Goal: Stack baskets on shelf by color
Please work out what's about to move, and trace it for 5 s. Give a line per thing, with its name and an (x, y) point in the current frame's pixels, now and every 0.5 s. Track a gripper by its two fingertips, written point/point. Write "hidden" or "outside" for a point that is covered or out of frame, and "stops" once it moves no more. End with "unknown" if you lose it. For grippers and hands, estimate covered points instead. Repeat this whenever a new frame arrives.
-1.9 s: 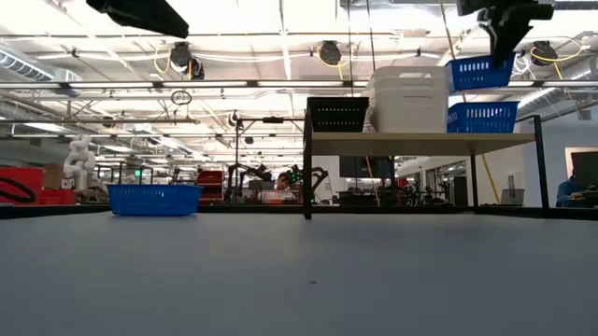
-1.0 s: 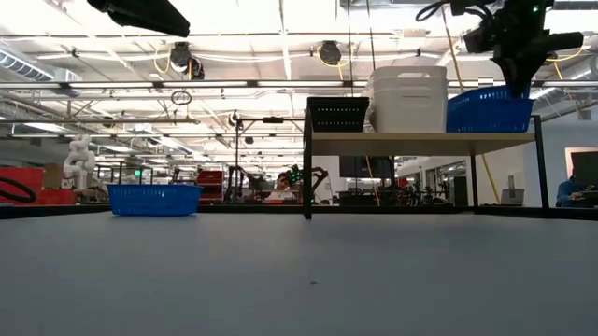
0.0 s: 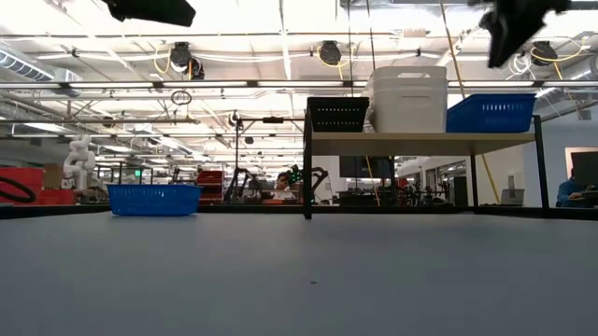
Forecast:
blue plastic basket: (154, 200) (154, 200) (154, 200) (158, 200) (165, 200) (190, 174) (274, 121) (352, 163) (367, 182) (365, 196) (397, 163)
robot's left gripper: (195, 22)/(198, 16) (216, 91)/(223, 86) (225, 131)/(236, 128) (188, 183)/(201, 183) (185, 198)/(191, 199) (190, 165)/(190, 165) (270, 87)/(270, 87) (383, 132)/(383, 131) (373, 168)/(388, 160) (322, 90)/(335, 82) (267, 4)/(275, 0)
robot's right gripper: (490, 78)/(484, 78) outside (451, 33)/(434, 45) (486, 83)/(468, 88) (501, 74)/(484, 80) (493, 98)/(472, 103) (477, 61)/(454, 69) (442, 104)/(421, 108) (431, 108)/(410, 110) (397, 158)/(379, 158) (406, 203)/(400, 203)

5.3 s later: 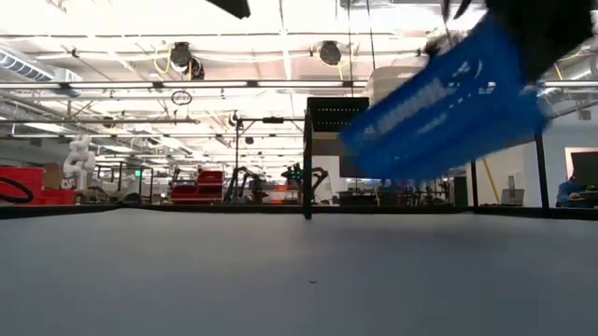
blue plastic basket: hidden (491, 110) (491, 110) (491, 110) (488, 110) (484, 110) (480, 110) (476, 110) (476, 110) (476, 110) (481, 111)
blue plastic basket: (447, 110) (460, 7) (469, 23) (480, 49) (478, 60) (477, 72) (475, 83) (476, 82) (477, 87) (477, 87) (486, 90)
blue plastic basket: hidden (490, 117) (490, 117) (490, 117) (486, 117) (483, 117) (479, 117) (475, 117) (475, 117) (475, 117) (480, 117)
robot's left gripper: (244, 17)/(249, 16) (179, 2)/(180, 1) (181, 6)/(182, 5) (189, 20)/(190, 20) (188, 26)/(189, 25) (186, 27)/(187, 27) (184, 29)/(186, 28) (182, 30)/(184, 30) (172, 10)/(173, 10) outside outside
robot's right gripper: (506, 94)/(505, 94) outside (489, 26)/(489, 26) (490, 56)/(490, 56) (480, 73)/(480, 73) (475, 86)/(475, 86) (475, 88)/(475, 88) (479, 86)/(476, 86) (484, 63)/(484, 63) (483, 74)/(482, 75) (489, 81)/(488, 81)

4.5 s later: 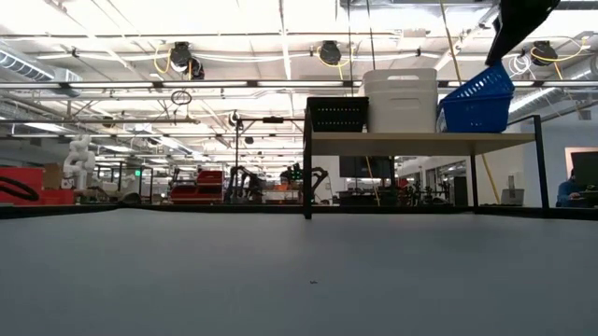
blue plastic basket: (477, 87) (486, 90) (486, 90) (482, 88) (482, 93) (487, 105) (486, 105) (480, 109) stops
robot's left gripper: outside outside outside outside outside outside outside outside outside (248, 35)/(250, 35) (280, 75)/(281, 73)
robot's right gripper: (483, 74)/(482, 75) (489, 81)/(488, 81) (485, 79)/(484, 79) (491, 81)/(491, 80) (487, 71)/(485, 71) (489, 73)/(486, 70) (508, 113)/(504, 113) (498, 124)/(497, 123) (466, 113)/(465, 112) (413, 21)/(413, 21) (445, 26)/(445, 26)

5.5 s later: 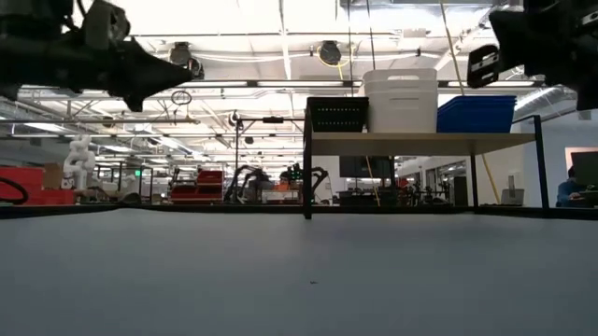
robot's left gripper: (193, 72)/(193, 71) (170, 57)/(170, 56) (158, 82)/(158, 81) (152, 91)/(151, 90) (146, 101)/(145, 101) (142, 104)/(141, 103) (149, 108)/(148, 107) (152, 110)/(151, 109) (154, 104)/(153, 104) stops
robot's right gripper: (492, 45)/(492, 45) (514, 15)/(514, 15) (504, 21)/(504, 21) (489, 36)/(489, 36) (531, 60)/(531, 60) (548, 57)/(548, 57) (532, 45)/(532, 45) (495, 56)/(495, 56) (505, 20)/(505, 20) (462, 53)/(462, 53) (454, 81)/(454, 81)

